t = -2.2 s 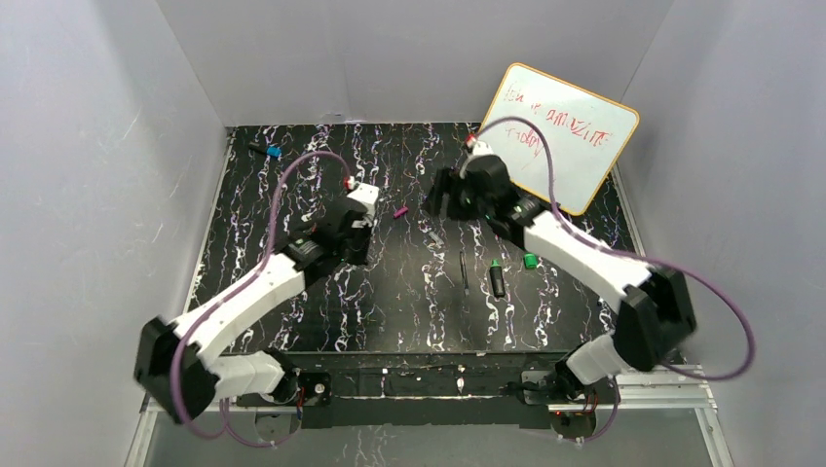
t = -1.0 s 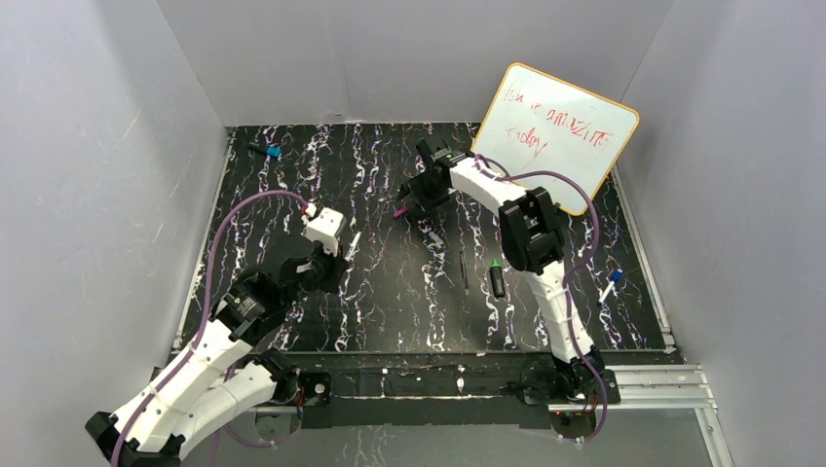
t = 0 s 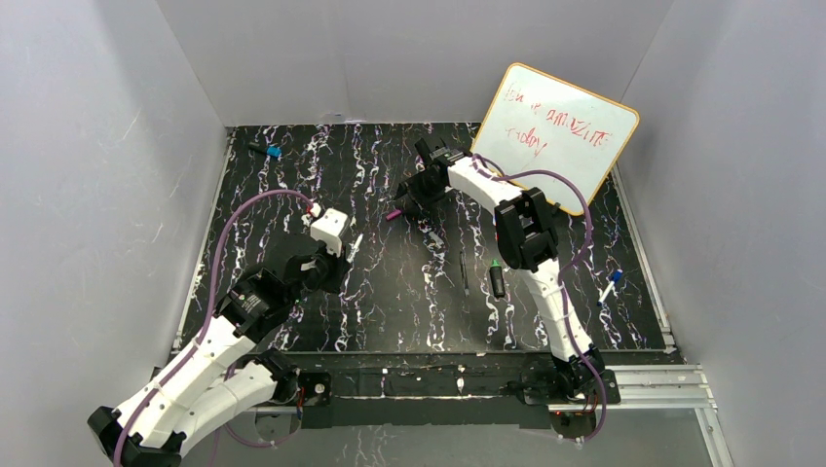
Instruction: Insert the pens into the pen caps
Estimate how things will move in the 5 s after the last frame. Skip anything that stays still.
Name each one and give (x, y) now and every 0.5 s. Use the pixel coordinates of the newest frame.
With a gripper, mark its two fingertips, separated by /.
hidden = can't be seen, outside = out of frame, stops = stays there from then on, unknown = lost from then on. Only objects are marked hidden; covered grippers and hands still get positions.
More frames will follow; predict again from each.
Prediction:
robot's right gripper: (397, 200)/(404, 212) (391, 208)/(398, 220) (393, 213)/(400, 225) (381, 208)/(386, 221) (387, 209)/(390, 219) (388, 219)/(389, 222) (387, 222)/(387, 222) (378, 204)/(382, 213) (371, 180)/(382, 191) (371, 191)/(379, 192) (377, 211)/(384, 210)

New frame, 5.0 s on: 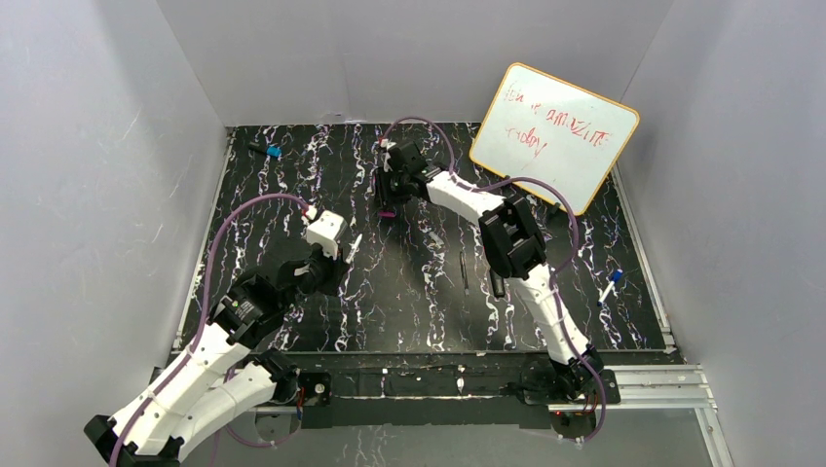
magenta pen cap: (386, 214) (396, 230) (421, 260) (428, 263) stops
white pen: (354, 250) (354, 250) (361, 248) (383, 240) (401, 234) (410, 231) (412, 232) (413, 234) (410, 233) (405, 232) (402, 235)
robot's left gripper: (347, 263)/(348, 264) (346, 264)/(347, 264) (347, 265)/(349, 266) (385, 254)/(386, 255) (406, 233)/(407, 234) (413, 233)/(414, 234) (415, 238)/(415, 239) (415, 239)/(415, 240) (414, 241)/(418, 246) (415, 246)/(418, 252) (416, 248)/(417, 250)
robot's right gripper: (375, 207)/(382, 206) (388, 228)/(394, 226) (421, 263)/(431, 258) (413, 213)/(425, 200) (422, 252)/(430, 236) (414, 247)/(419, 229) (409, 231)/(412, 215) (406, 223)/(406, 223) (401, 224)/(401, 224) (395, 219)/(395, 219) (394, 220)/(394, 220)

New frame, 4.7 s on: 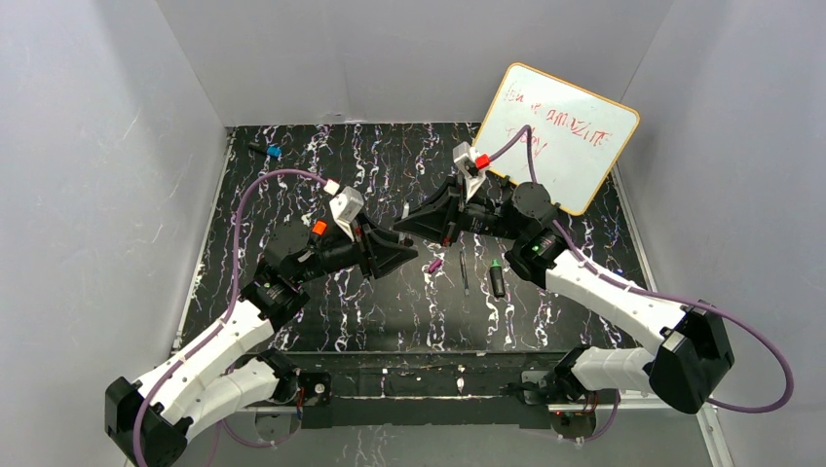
magenta pen cap: (434, 266) (434, 266) (434, 266) (434, 266) (434, 266) (433, 266) (432, 265) (429, 261) (426, 254) (411, 230) (395, 206)
white pen: (404, 231) (401, 237) (385, 243) (368, 250) (362, 257) (365, 260) (363, 258) (366, 259) (369, 261) (377, 266) (386, 271)
robot's left gripper: (415, 246)/(418, 252) (416, 248)/(417, 250) (394, 262)/(395, 263) (371, 273)/(372, 273) (367, 277)/(369, 278) (369, 282)/(370, 283) (367, 280)/(368, 281) (365, 279)/(367, 279) (366, 279)/(367, 280) (382, 288)/(383, 289) (391, 293)/(392, 294)
robot's right gripper: (395, 219)/(395, 219) (394, 220)/(394, 220) (431, 209)/(453, 198) (433, 225)/(463, 243) (425, 243)/(446, 257) (427, 255)/(442, 265) (431, 262)/(440, 269) (435, 262)/(440, 266) (432, 263)/(434, 264) (421, 202)/(423, 202) (395, 200)/(396, 200)

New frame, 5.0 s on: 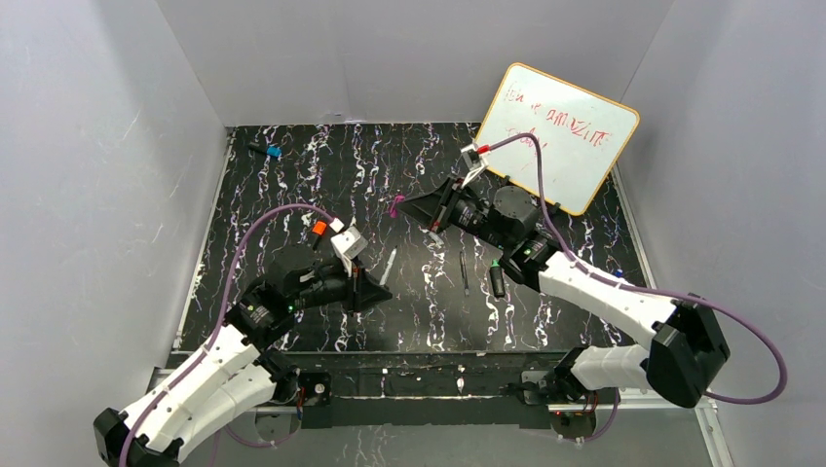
magenta pen cap: (395, 205) (395, 218) (395, 231) (396, 235) (399, 234) (398, 233) (397, 233) (394, 235) (392, 238) (391, 241) (389, 244)
robot's right gripper: (396, 203)/(397, 202) (400, 220)/(401, 220) (397, 230)/(398, 229) (398, 232)/(399, 231) (402, 228)/(403, 228) (398, 230)/(399, 230) (397, 228)/(398, 228) (393, 233)/(394, 233) (389, 243)/(390, 242) stops

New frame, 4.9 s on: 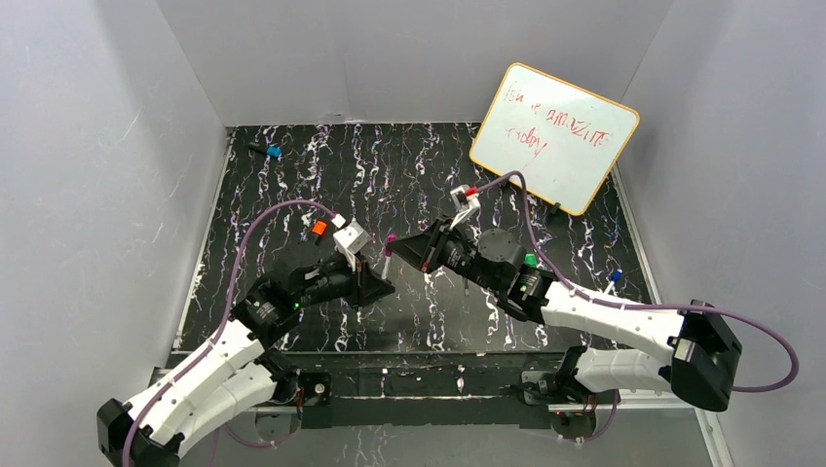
magenta pen cap: (390, 244) (386, 246) (381, 244) (358, 202) (359, 198) (375, 227) (377, 239) stops
white pen: (386, 266) (381, 267) (378, 263) (363, 223) (364, 221) (376, 249) (377, 262) stops
robot's left gripper: (392, 284)/(394, 285) (386, 284)/(387, 285) (385, 280)/(386, 281) (374, 219)/(375, 220) (380, 238)/(381, 239) (389, 278)/(389, 279) (388, 283)/(389, 284) (388, 283)/(389, 285) (388, 283)/(389, 285) (387, 281)/(388, 283) (380, 278)/(381, 279)
robot's right gripper: (388, 244)/(389, 243) (384, 247)/(385, 247) (379, 247)/(380, 247) (373, 318)/(373, 318) (384, 307)/(402, 292) (395, 247)/(416, 231) (375, 246)/(391, 227) (373, 239)/(384, 226) (371, 233)/(376, 226) stops

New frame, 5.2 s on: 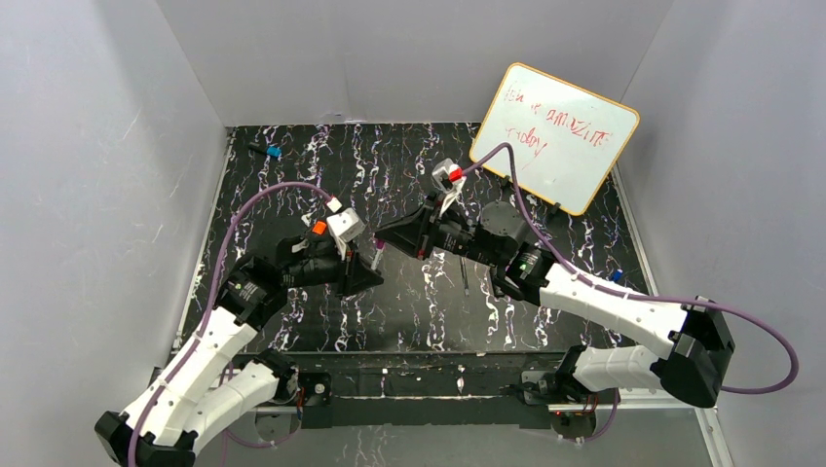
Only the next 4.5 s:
magenta pen cap: (381, 240) (378, 240) (376, 240) (370, 245) (365, 251) (365, 251) (365, 226) (365, 202) hidden hidden
white pen: (376, 261) (375, 259) (373, 258) (367, 263) (361, 269) (359, 270) (359, 247) (361, 224) hidden hidden
robot's left gripper: (382, 275)/(383, 276) (384, 272)/(385, 273) (380, 273)/(381, 275) (374, 280)/(375, 281) (365, 285)/(366, 287) (365, 287)/(366, 288) (368, 243)/(369, 245) (370, 243)/(372, 244) (354, 226)/(356, 227) (335, 237)/(337, 237)
robot's right gripper: (376, 231)/(378, 230) (375, 227)/(376, 226) (370, 230)/(371, 229) (364, 238)/(366, 237) (358, 245)/(359, 243) (360, 245)/(361, 244) (357, 282)/(371, 266) (374, 252)/(394, 233) (409, 251)/(428, 227) (425, 263)/(443, 238)

